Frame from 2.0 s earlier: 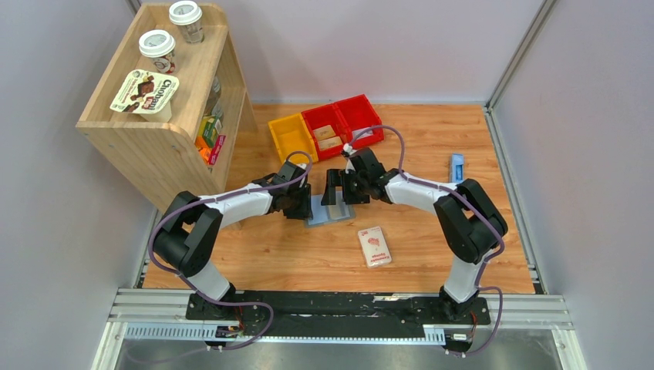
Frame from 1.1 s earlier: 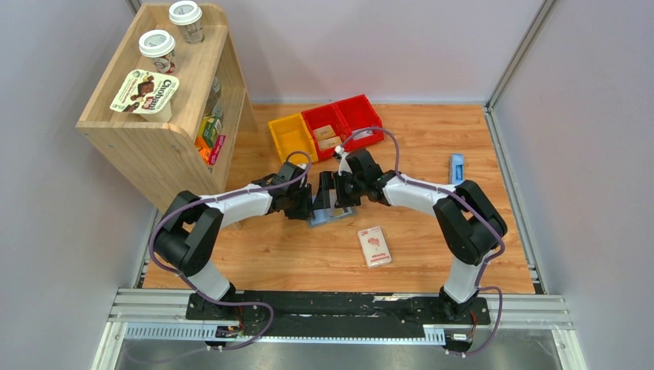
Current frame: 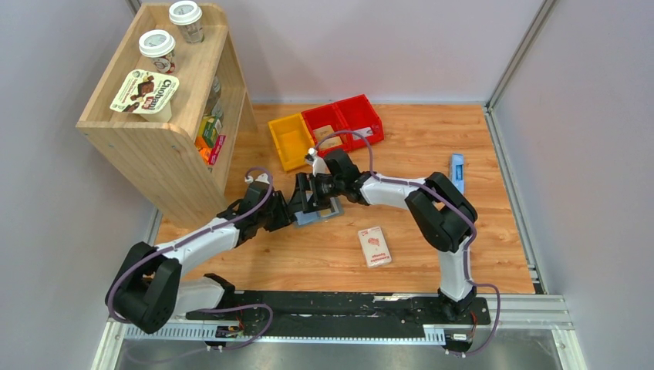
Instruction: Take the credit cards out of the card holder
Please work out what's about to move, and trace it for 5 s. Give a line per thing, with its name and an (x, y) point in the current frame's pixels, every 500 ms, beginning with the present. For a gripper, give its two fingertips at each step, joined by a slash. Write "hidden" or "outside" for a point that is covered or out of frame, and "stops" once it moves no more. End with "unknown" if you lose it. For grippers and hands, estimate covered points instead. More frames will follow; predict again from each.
robot's left gripper: (288, 221)/(296, 218) (286, 216)/(293, 213) (290, 212)/(297, 209) (291, 216)/(298, 213) (294, 216)/(297, 215) (287, 206)/(297, 203) (302, 198)/(312, 194) (310, 198)/(319, 193) (311, 202)/(320, 197) (310, 205)/(319, 200) (308, 209)/(316, 204)
robot's right gripper: (286, 211)/(303, 210) (287, 203)/(305, 201) (313, 190)/(337, 188) (311, 199)/(334, 198) (309, 202)/(331, 201) (310, 202)/(333, 200) (322, 196)/(344, 195) (318, 189)/(337, 191) (319, 195)/(337, 198) stops

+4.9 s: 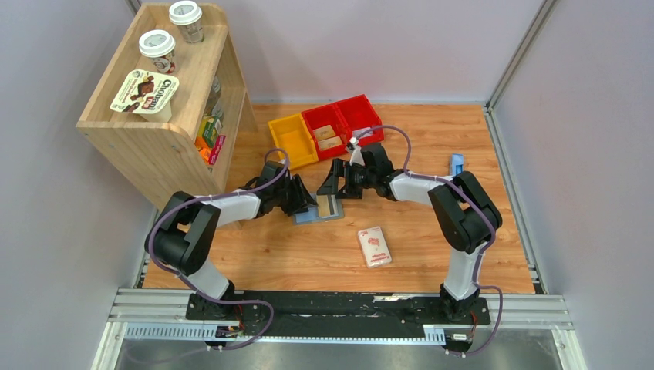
robot's left gripper: (308, 209)/(317, 204) (308, 209)/(316, 204) (309, 208)/(317, 203) (312, 207)/(320, 202) (312, 208)/(319, 203) (313, 208)/(316, 205) (314, 201)/(316, 200) (317, 200)/(318, 198) (319, 199)/(319, 199) (307, 208)/(307, 208) (304, 213)/(305, 211)

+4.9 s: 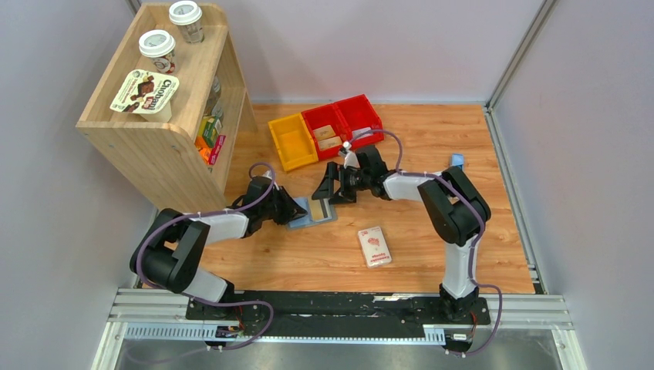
robot's left gripper: (304, 213)/(306, 212) (304, 212)/(306, 211) (302, 210)/(308, 206) (308, 211)/(313, 207) (311, 209)/(315, 205) (313, 203)/(313, 203) (315, 202)/(315, 202) (309, 208)/(309, 208) stops

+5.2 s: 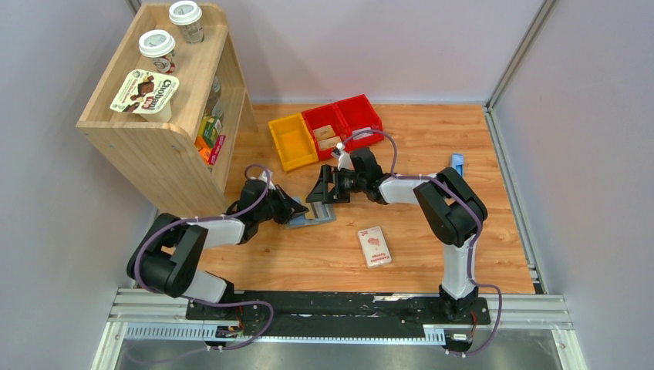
gold credit card: (309, 211) (292, 201) hidden hidden hidden hidden hidden (325, 136) stops
robot's left gripper: (306, 209)/(306, 209) (292, 206)/(292, 206) (293, 165)/(293, 165) (312, 126)/(312, 126) (324, 124)/(324, 124) (323, 133)/(325, 136) (319, 124)/(327, 131) (286, 161)/(301, 166) (283, 196)/(297, 197) (298, 210)/(305, 210) (298, 217)/(304, 216)
robot's right gripper: (308, 199)/(323, 201) (308, 198)/(324, 200) (331, 175)/(356, 172) (382, 179)/(414, 177) (394, 187)/(426, 186) (393, 189)/(426, 187) (384, 190)/(415, 186) (359, 192)/(386, 186) (331, 197)/(352, 194) (318, 200)/(333, 199) (314, 205)/(326, 204)

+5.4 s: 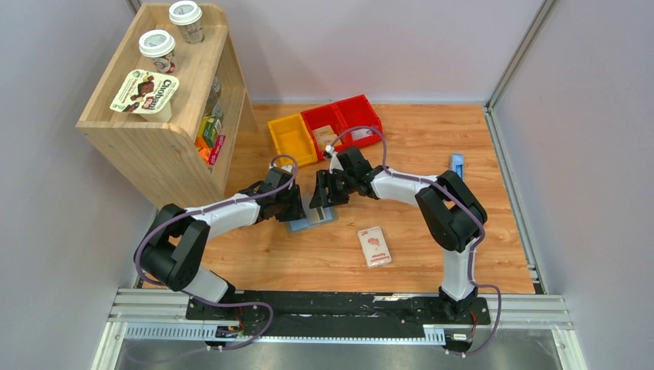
robot's left gripper: (299, 217)/(305, 216) (295, 221)/(302, 220) (286, 217)/(293, 216) (273, 219)/(281, 217) (287, 213)/(294, 211) (301, 212)/(307, 209) (305, 212)/(310, 208) (307, 211)/(312, 208) stops
robot's right gripper: (310, 206)/(322, 205) (307, 207)/(322, 205) (301, 207)/(316, 205) (286, 218)/(299, 217) (299, 195)/(314, 194) (314, 199)/(324, 198) (314, 204)/(323, 203) stops

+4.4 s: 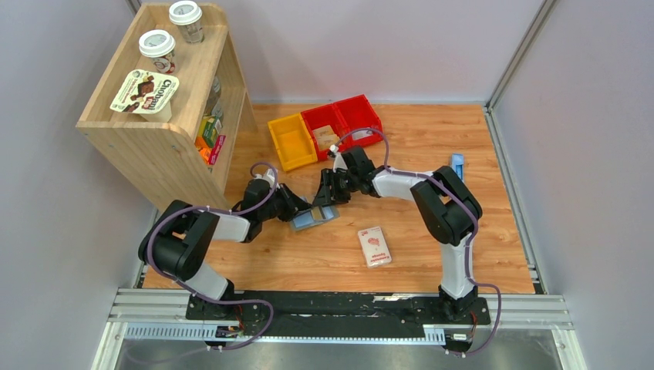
gold credit card: (318, 213) (316, 213) (309, 213) (309, 214) (299, 212) (286, 208) hidden hidden hidden hidden (331, 138)
robot's left gripper: (312, 207)/(313, 206) (311, 208)/(311, 208) (304, 216)/(305, 215) (308, 215)/(308, 215) (300, 216)/(300, 216) (280, 199)/(280, 199) (295, 164)/(295, 164) (316, 130)/(316, 130) (329, 128)/(329, 128) (326, 137)/(329, 141) (318, 132)/(323, 136)
robot's right gripper: (313, 205)/(322, 205) (313, 205)/(322, 205) (312, 206)/(321, 206) (312, 206)/(320, 206) (311, 205)/(320, 206) (312, 204)/(322, 204) (335, 169)/(356, 168) (382, 175)/(413, 176) (390, 183)/(422, 184) (392, 186)/(423, 186) (381, 191)/(410, 188)

